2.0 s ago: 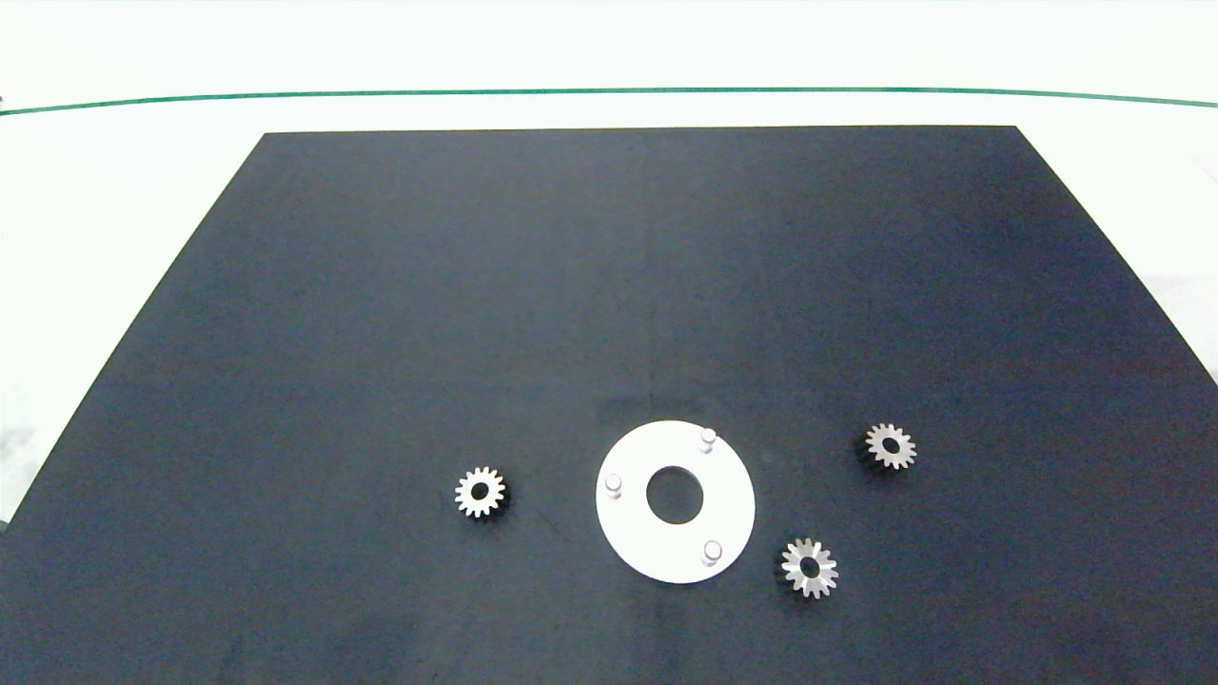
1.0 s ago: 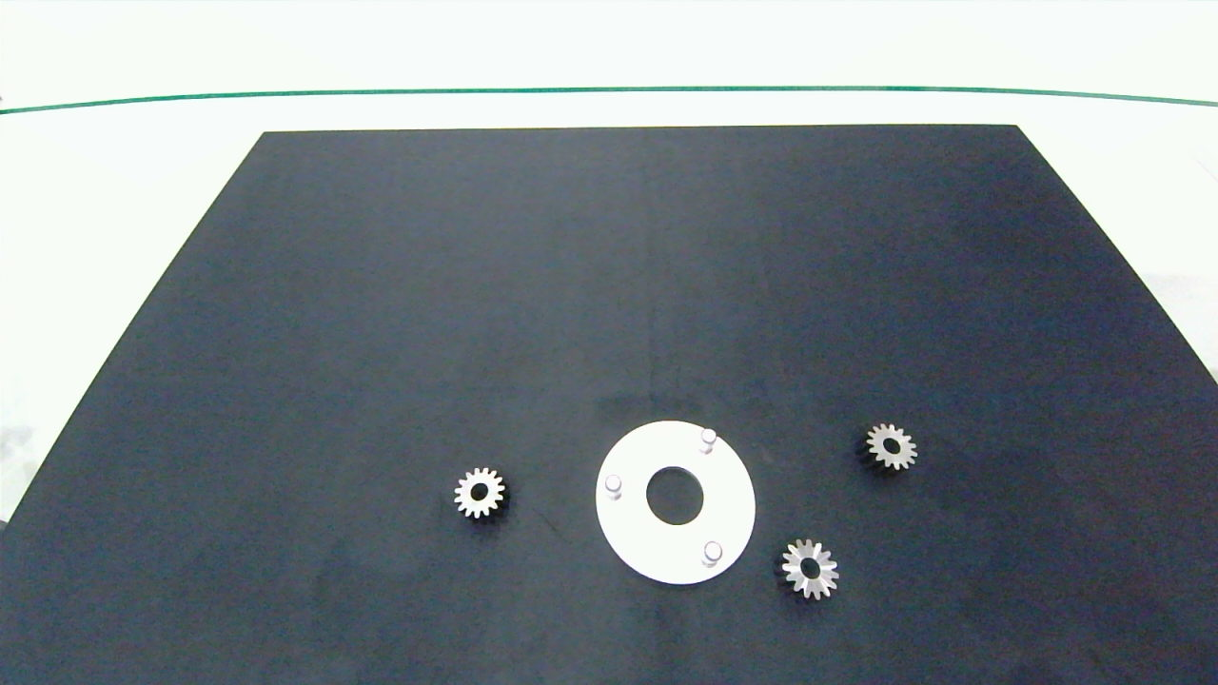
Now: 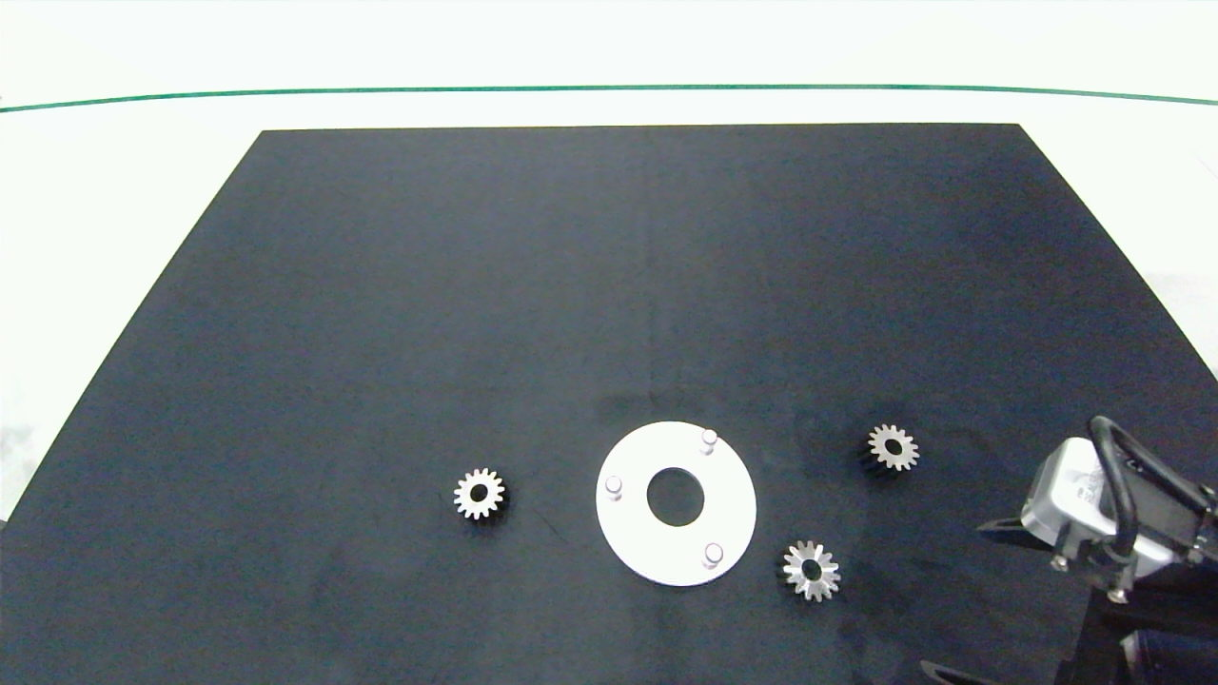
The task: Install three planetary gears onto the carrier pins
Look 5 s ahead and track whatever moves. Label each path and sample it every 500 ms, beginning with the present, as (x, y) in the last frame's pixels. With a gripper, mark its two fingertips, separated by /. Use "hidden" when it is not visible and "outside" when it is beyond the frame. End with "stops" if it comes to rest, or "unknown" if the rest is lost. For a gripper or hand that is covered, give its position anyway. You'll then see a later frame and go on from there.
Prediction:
robot's right gripper: (932, 644)/(993, 519) (890, 673)/(945, 543) (833, 649)/(890, 527) (805, 635)/(863, 519) (786, 626)/(842, 521) (792, 608)/(841, 524) (789, 596)/(828, 530) (791, 591)/(820, 540) (795, 579)/(815, 545) (800, 572)/(812, 553) (804, 570)/(814, 553)

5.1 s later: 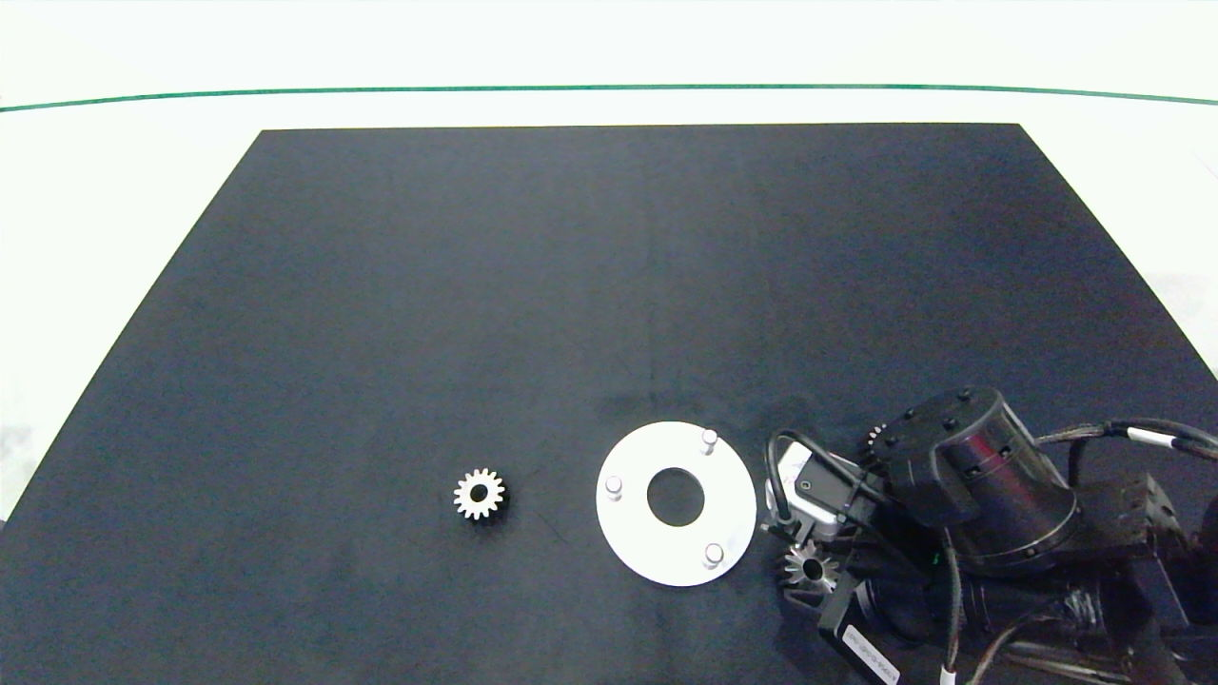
silver metal gear: (811, 569) (832, 535) (805, 538) (764, 548) (741, 553) (731, 553) (726, 550) stops
robot's right gripper: (804, 567)/(814, 550) (833, 538)/(843, 519) (798, 527)/(808, 506) (763, 545)/(773, 525) (739, 550)/(749, 529) (728, 550)/(737, 530) (722, 545)/(731, 526) stops

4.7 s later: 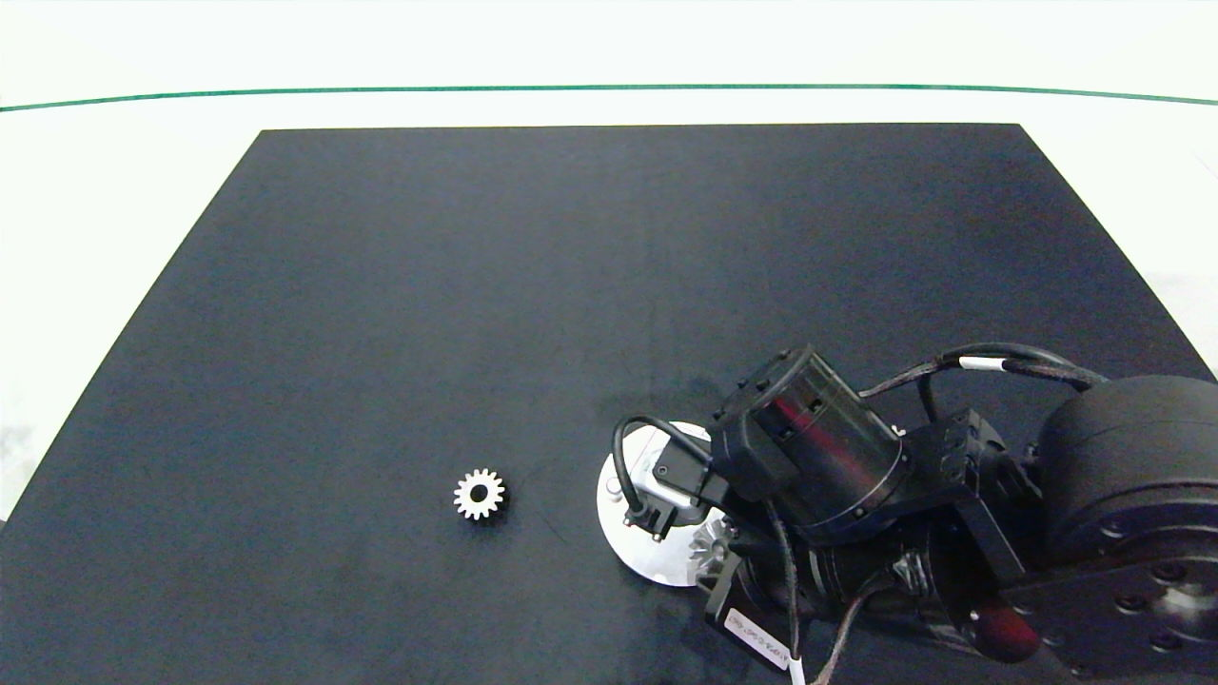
robot's right gripper: (716, 547)/(725, 528) (714, 545)/(723, 526) (715, 547)/(724, 528) (692, 595)/(749, 482) (726, 559)/(793, 443) (942, 505)/(1035, 428) (935, 494)/(1029, 432) (894, 485)/(983, 432) (868, 469)/(954, 421) (853, 462)/(927, 422) (858, 461)/(919, 428)

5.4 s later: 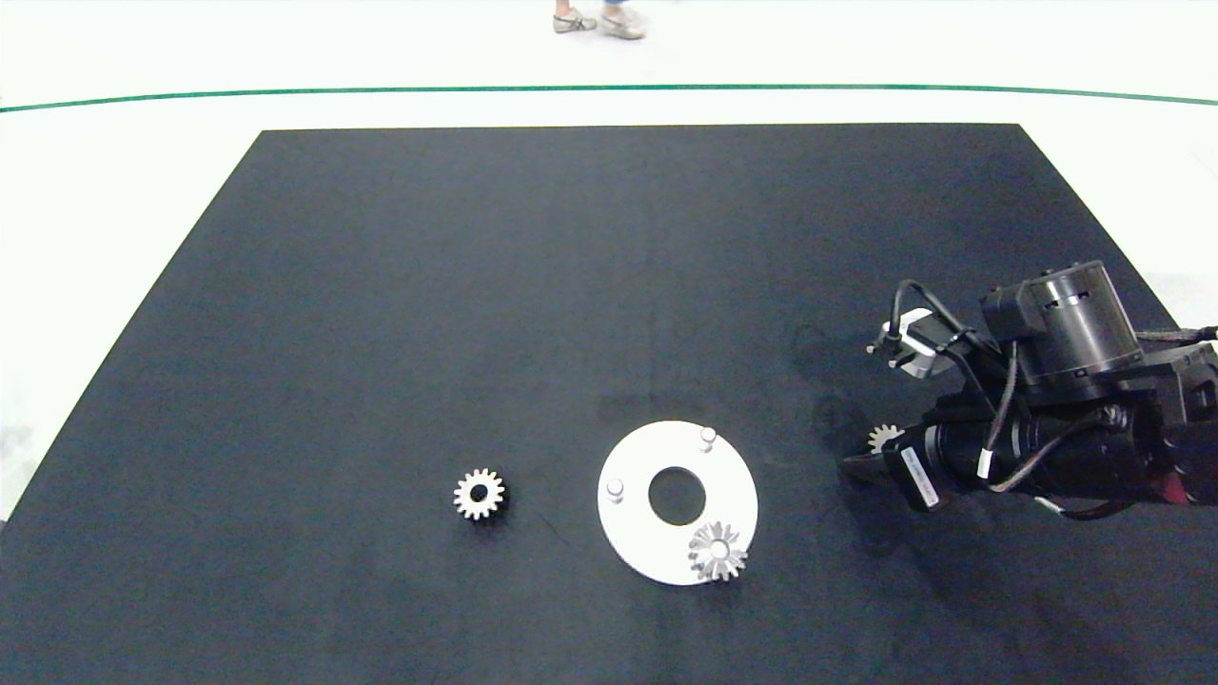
silver metal gear: (891, 447) (890, 447) (889, 447) (892, 446) (902, 441) (840, 407) (745, 429) (729, 430) (719, 428) stops
robot's right gripper: (860, 454)/(910, 427) (868, 451)/(905, 431) (875, 448)/(900, 435) (884, 446)/(897, 439) (892, 440)/(905, 431) (834, 403)/(848, 391) (739, 428)/(751, 415) (724, 422)/(736, 408) (714, 424)/(726, 411) stops

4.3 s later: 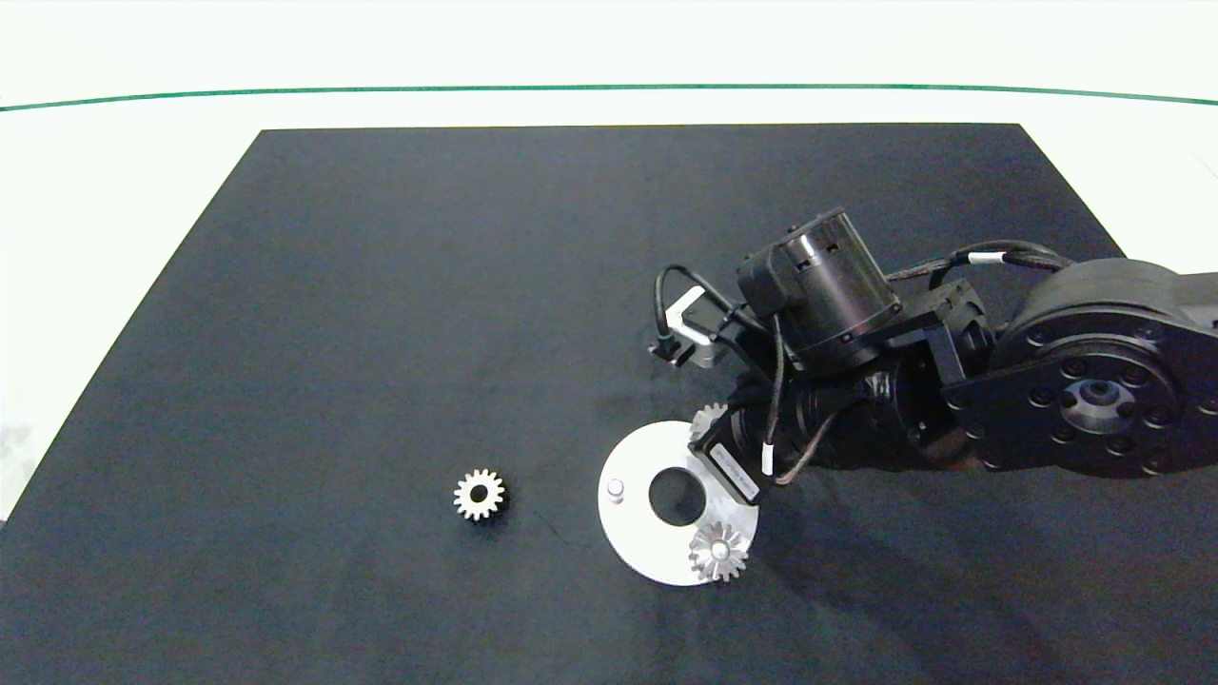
robot's left gripper: outside outside outside outside outside outside (112, 560)/(227, 664) (320, 482)/(404, 572) (393, 473)/(474, 557) (437, 471)/(514, 552) (456, 473)/(525, 544)
robot's right gripper: (711, 425)/(723, 412) (710, 427)/(722, 415) (707, 421)/(719, 409) (678, 455)/(749, 384) (757, 425)/(846, 344) (1165, 561)/outside outside outside stops

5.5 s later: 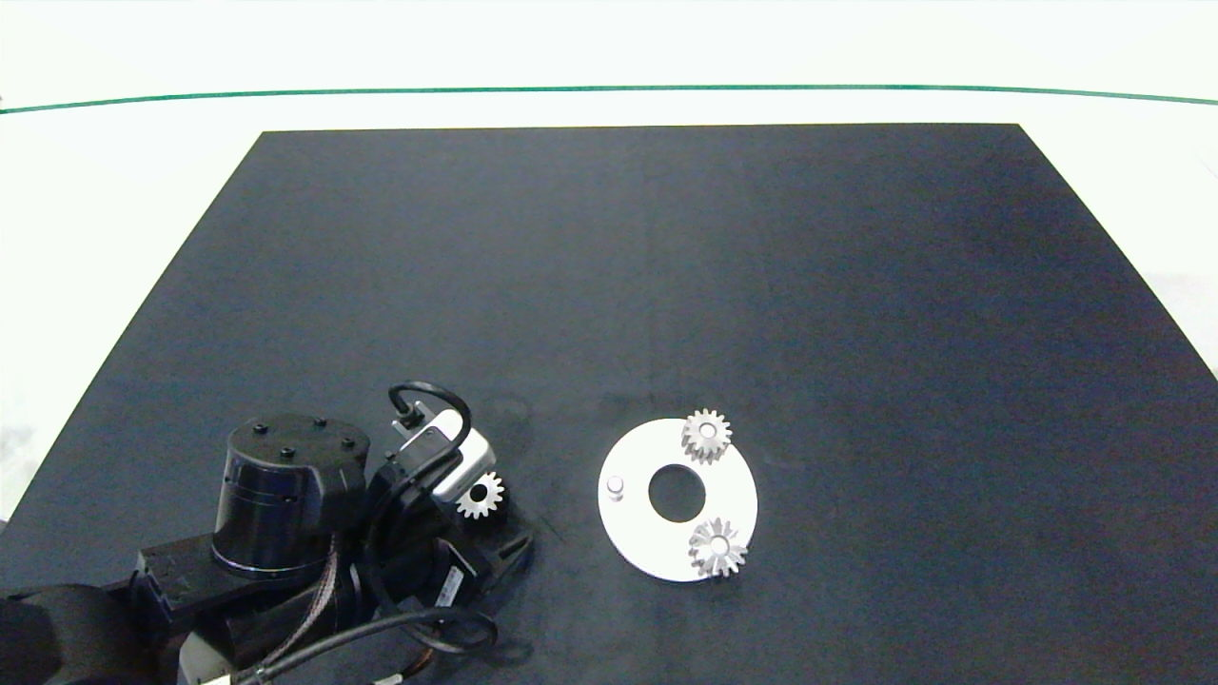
silver metal gear: (480, 495) (480, 495) (485, 497) (489, 499) (491, 499) (509, 493) (542, 479) (572, 487) (603, 493) (611, 493) (619, 491)
robot's left gripper: (465, 479)/(522, 539) (472, 479)/(518, 526) (480, 482)/(514, 516) (486, 488)/(509, 511) (494, 494)/(505, 506) (511, 491)/(520, 500) (547, 474)/(556, 485) (573, 475)/(583, 486) (604, 481)/(613, 492) (614, 483)/(623, 493) (620, 479)/(629, 490)

